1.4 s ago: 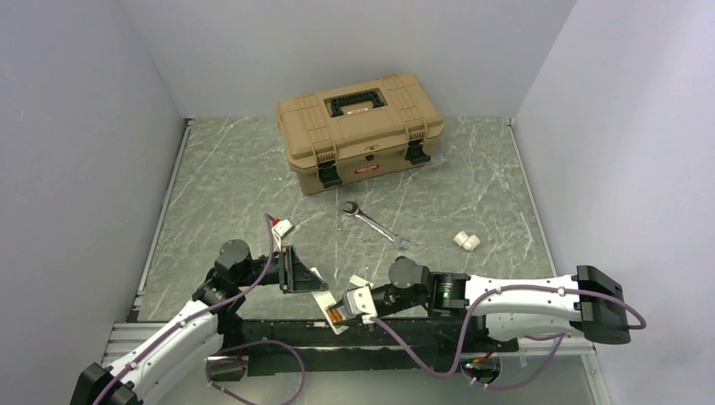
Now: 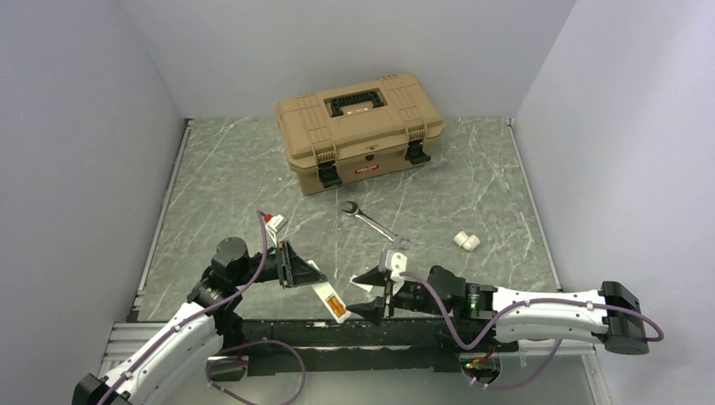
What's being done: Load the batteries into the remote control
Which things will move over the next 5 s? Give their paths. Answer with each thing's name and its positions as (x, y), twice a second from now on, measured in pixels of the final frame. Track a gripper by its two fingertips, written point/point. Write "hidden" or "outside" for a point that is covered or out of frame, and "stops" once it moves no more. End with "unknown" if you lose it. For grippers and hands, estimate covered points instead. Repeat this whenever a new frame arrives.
robot's right gripper: (346, 307)/(352, 282) (336, 315)/(343, 286) (332, 311)/(339, 288) (329, 299)/(335, 283) (329, 299)/(334, 286) (329, 298)/(332, 290) (326, 300)/(331, 288) (340, 285)/(352, 264) (366, 286)/(388, 273) (358, 294)/(379, 274) (357, 299)/(374, 282)

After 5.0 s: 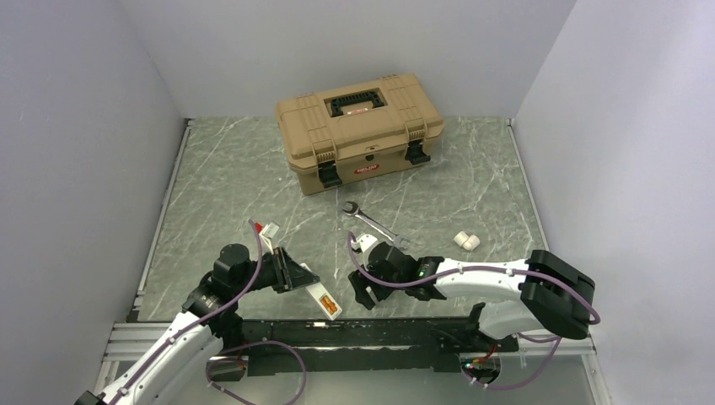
white battery cover: (368, 291) hidden hidden hidden hidden hidden (358, 282) (353, 279) (338, 282) (337, 292) (377, 307)
robot's right gripper: (357, 299)/(373, 282) (358, 297)/(370, 284) (355, 300)/(368, 288) (356, 295)/(366, 286) (358, 294)/(364, 289) (361, 294)/(366, 290) (363, 286)/(368, 283) (356, 286)/(361, 282) (343, 292)/(347, 287) (338, 297)/(342, 293) (339, 299)/(343, 294)

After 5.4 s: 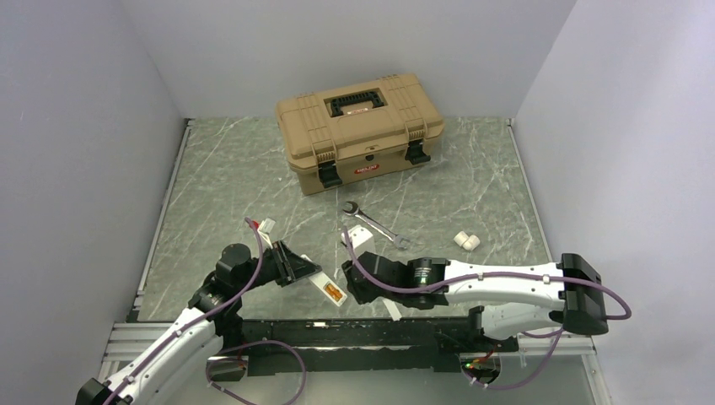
white battery cover: (392, 309) (392, 309) (392, 311) hidden hidden hidden hidden hidden hidden hidden (362, 307)
robot's right gripper: (349, 287)/(356, 281) (390, 308)/(407, 304) (392, 314)/(408, 312) (387, 314)/(397, 312) (383, 317)/(387, 316) (378, 319)/(386, 315) (371, 318)/(385, 312) (370, 316)/(374, 314) (370, 316)/(370, 316) (372, 310)/(372, 310) (370, 308)/(379, 305)

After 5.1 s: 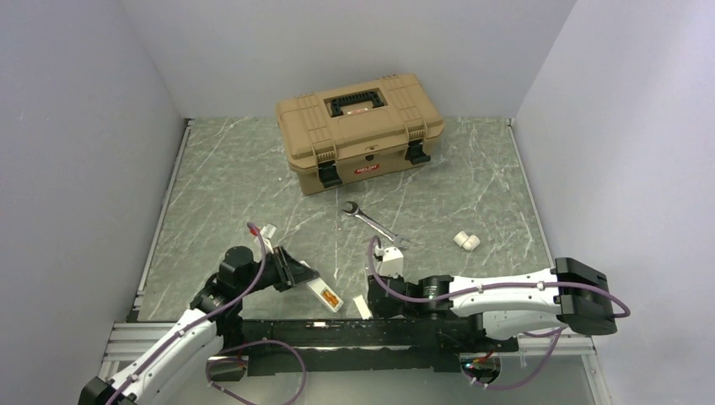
white remote control: (321, 286) (329, 284) (336, 280) stops
orange batteries: (330, 299) (338, 297) (344, 291) stops
robot's left gripper: (314, 274)/(317, 273) (324, 271)/(327, 270) (331, 267)/(334, 266) (335, 265)/(338, 265) (337, 266)/(341, 265) (336, 265)/(339, 264) (337, 265)/(340, 264) (334, 262)/(337, 261) (336, 266)/(339, 265) stops

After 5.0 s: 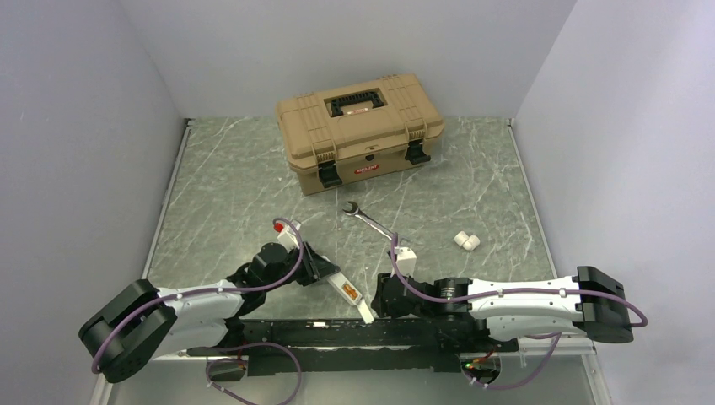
robot's right gripper: (372, 304)/(383, 302) (372, 303)/(383, 301) (372, 303)/(383, 301) (372, 303)/(383, 301) (371, 305)/(383, 303) (366, 311)/(379, 309) (367, 323)/(382, 321) (360, 320)/(375, 318) (363, 320)/(374, 318) (358, 320)/(364, 319) (368, 319)/(374, 317)

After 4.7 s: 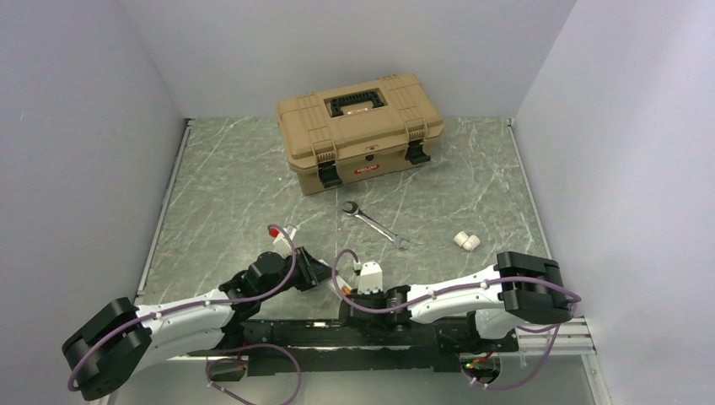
white remote control: (338, 282) (336, 285) (342, 289) (340, 285) (339, 280) (308, 263) (303, 266) stops
white battery cover: hidden hidden (360, 294) (339, 321) (315, 353) (314, 355) hidden (316, 360) (319, 359) stops
orange batteries: (347, 293) (345, 295) (350, 300) (349, 295) (347, 290) (319, 271) (314, 274) stops
robot's left gripper: (332, 271)/(336, 270) (329, 271)/(333, 270) (335, 276)/(338, 275) (344, 273)/(346, 273) (332, 266)/(335, 265) (298, 251)/(301, 250) (295, 255)/(298, 254) stops
robot's right gripper: (358, 320)/(364, 318) (374, 316)/(381, 314) (361, 301)/(366, 298) (358, 299)/(361, 297) (356, 302)/(364, 297) (316, 346)/(332, 330) (305, 352)/(320, 338) (306, 350)/(311, 346) (314, 344)/(315, 343) (329, 328)/(330, 328) (321, 347)/(334, 335)

